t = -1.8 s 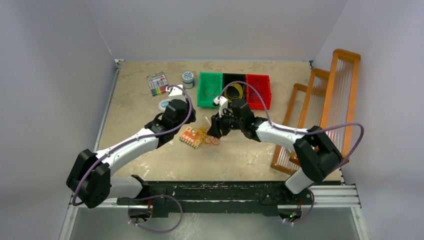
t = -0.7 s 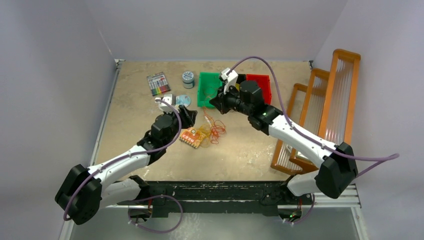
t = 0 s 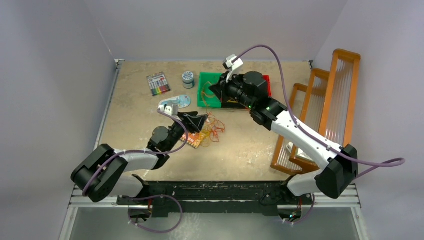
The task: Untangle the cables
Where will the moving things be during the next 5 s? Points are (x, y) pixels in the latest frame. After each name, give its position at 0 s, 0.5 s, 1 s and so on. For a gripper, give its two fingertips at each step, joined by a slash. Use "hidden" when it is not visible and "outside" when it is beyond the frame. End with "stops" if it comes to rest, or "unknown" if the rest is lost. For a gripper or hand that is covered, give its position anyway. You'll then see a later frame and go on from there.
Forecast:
thin orange cable: (207, 99) (207, 97) (209, 89) (214, 80) (233, 67) (265, 52) (300, 39) (271, 59) (249, 72) (230, 66) (220, 59)
robot's left gripper: (198, 111)/(207, 115) (201, 107)/(212, 111) (205, 110)/(214, 112) (205, 118)/(211, 120) (203, 122)/(208, 123) (202, 122)/(207, 123) (202, 123)/(206, 123) (200, 117)/(210, 118) (193, 114)/(207, 115) (175, 113)/(189, 109) (165, 106)/(181, 102)
robot's right gripper: (210, 86)/(210, 86) (207, 86)/(207, 86) (208, 78)/(208, 78) (221, 65)/(221, 65) (250, 45)/(250, 45) (285, 33)/(285, 33) (313, 26)/(313, 26) (289, 27)/(289, 27) (252, 34)/(252, 34) (242, 26)/(242, 26) (221, 27)/(221, 27)

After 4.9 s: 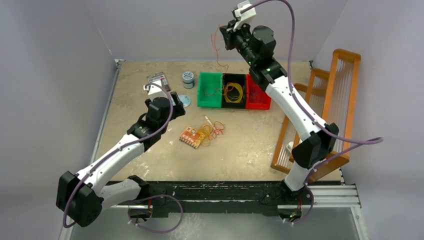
thin orange cable: (221, 59) (215, 55) (213, 71) (212, 75) (210, 78) (210, 81) (211, 87) (210, 88) stops
robot's right gripper: (221, 27)/(221, 27) (219, 29)/(219, 29) (216, 54)/(216, 54) (213, 66)/(213, 66) (213, 65)/(213, 65) (213, 70)/(213, 70) (213, 75)/(213, 75) (213, 80)/(213, 80) (208, 82)/(208, 82) (207, 86)/(209, 85) (204, 76)/(212, 70)

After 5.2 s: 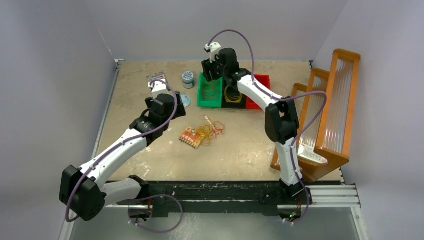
thin orange cable: (217, 129) (217, 129) (217, 129) (217, 129) (217, 129) (217, 129) (214, 128) (211, 124) (210, 116) (204, 89) (201, 76)
robot's left gripper: (163, 109)/(181, 105) (164, 109)/(182, 106) (176, 112)/(192, 110) (195, 125)/(207, 125) (200, 127)/(208, 127) (205, 130)/(205, 130) (202, 113)/(202, 113) (199, 97)/(199, 97) (200, 82)/(201, 82) (193, 49)/(194, 49) (188, 35)/(189, 35)
robot's right gripper: (204, 74)/(213, 69) (208, 81)/(215, 77) (212, 87)/(219, 82) (216, 108)/(222, 104) (215, 107)/(220, 104) (215, 107)/(220, 104) (217, 111)/(226, 105) (209, 116)/(215, 105) (199, 109)/(202, 104) (207, 126)/(209, 123) (211, 131)/(214, 129)

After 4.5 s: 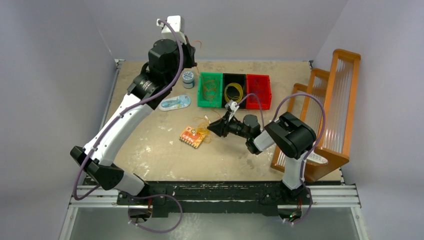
thin orange cable: (204, 88) (201, 75) (197, 63) (183, 25) (191, 40) (202, 43) (204, 63) (202, 57) (205, 46) (205, 41) (209, 40)
robot's left gripper: (193, 48)/(194, 48) (187, 34)/(188, 34) (179, 10)/(180, 10) outside outside (192, 7)/(193, 7) (202, 36)/(203, 36) (204, 26)/(205, 26) (204, 18)/(205, 18) (198, 2)/(199, 2) (204, 4)/(205, 4)
robot's right gripper: (207, 126)/(209, 124) (212, 132)/(214, 130) (214, 134)/(216, 132) (213, 135)/(218, 132) (214, 131)/(219, 128) (222, 118)/(230, 113) (225, 117)/(235, 113) (226, 117)/(236, 113) (226, 117)/(236, 113) (226, 117)/(237, 112) (228, 116)/(240, 111)

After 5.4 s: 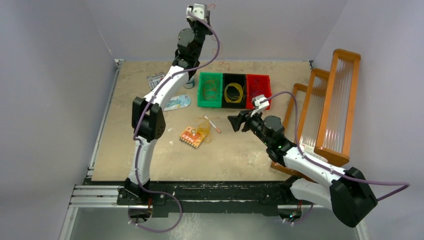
thin orange cable: (217, 45) (211, 45) (209, 63) (209, 76) (210, 85) (210, 90) stops
robot's left gripper: (208, 11)/(209, 11) (209, 5)/(210, 5) (202, 31)/(203, 31) (206, 49)/(207, 50) (211, 68)/(211, 68) (209, 84)/(210, 84) (207, 83)/(212, 83) (204, 66)/(213, 66) (187, 90)/(197, 90) (181, 117)/(190, 115) (181, 115)/(190, 114)
robot's right gripper: (229, 116)/(240, 111) (228, 116)/(240, 112) (227, 117)/(239, 112) (227, 117)/(239, 112) (227, 117)/(238, 112) (227, 117)/(238, 112) (227, 117)/(238, 112) (227, 117)/(238, 112) (221, 111)/(232, 105) (209, 115)/(218, 110) (211, 117)/(219, 110)

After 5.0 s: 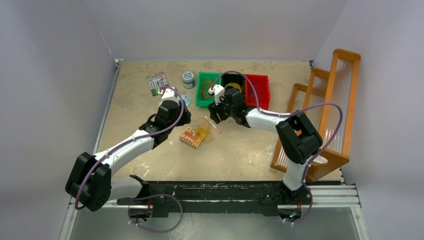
thin yellow cable: (204, 129) (204, 129) (204, 129) (204, 129) (205, 127) (206, 121) (207, 115) (205, 117) (202, 114) (201, 113) (209, 107)
robot's left gripper: (181, 115)/(190, 114) (180, 115)/(190, 114) (180, 115)/(189, 114) (180, 115)/(190, 114) (180, 115)/(189, 114) (174, 98)/(188, 98) (183, 104)/(196, 110) (195, 102)/(206, 111) (203, 101)/(210, 106) (205, 113)/(209, 115) (204, 118)/(207, 120)
robot's right gripper: (211, 117)/(219, 110) (211, 119)/(215, 114) (209, 116)/(214, 108) (212, 125)/(218, 118) (215, 117)/(215, 117) (212, 99)/(212, 99) (209, 100)/(209, 100) (207, 103)/(207, 103) (203, 104)/(203, 104) (210, 92)/(210, 92) (236, 64)/(236, 64)

